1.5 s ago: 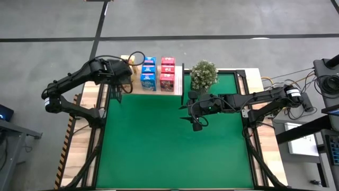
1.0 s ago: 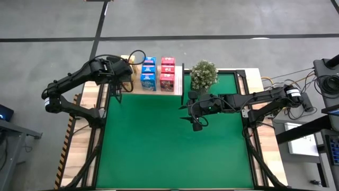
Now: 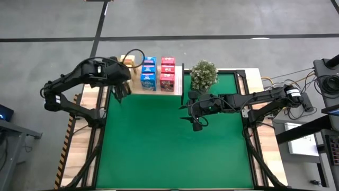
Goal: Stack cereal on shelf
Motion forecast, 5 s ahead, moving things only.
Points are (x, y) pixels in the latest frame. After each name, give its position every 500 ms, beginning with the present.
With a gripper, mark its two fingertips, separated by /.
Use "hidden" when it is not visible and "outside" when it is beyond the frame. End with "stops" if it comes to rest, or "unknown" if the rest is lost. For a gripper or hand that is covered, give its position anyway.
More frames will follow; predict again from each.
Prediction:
robot's left gripper: (123, 73)/(126, 82) (133, 85)/(136, 91) (133, 87)/(133, 87) (131, 84)/(131, 84) (133, 83)/(133, 83) (132, 82)/(132, 82) (131, 80)/(131, 80) (132, 82)/(132, 82) (133, 100)/(133, 100) (134, 124)/(134, 124) (129, 128)/(129, 128)
robot's right gripper: (179, 118)/(178, 110) (180, 118)/(178, 110) (179, 118)/(178, 110) (179, 118)/(178, 110) (179, 118)/(178, 110) (179, 118)/(178, 110) (179, 118)/(178, 110) (178, 117)/(177, 109) (180, 116)/(180, 113) (190, 115)/(190, 113) (205, 114)/(205, 112)

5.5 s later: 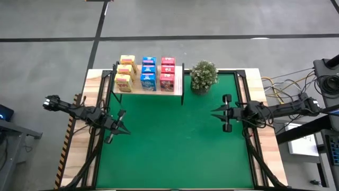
robot's right gripper: (211, 114)/(211, 112) (212, 112)/(212, 110) (217, 111)/(217, 108) (217, 110)/(218, 107) (218, 98)/(219, 96) stops

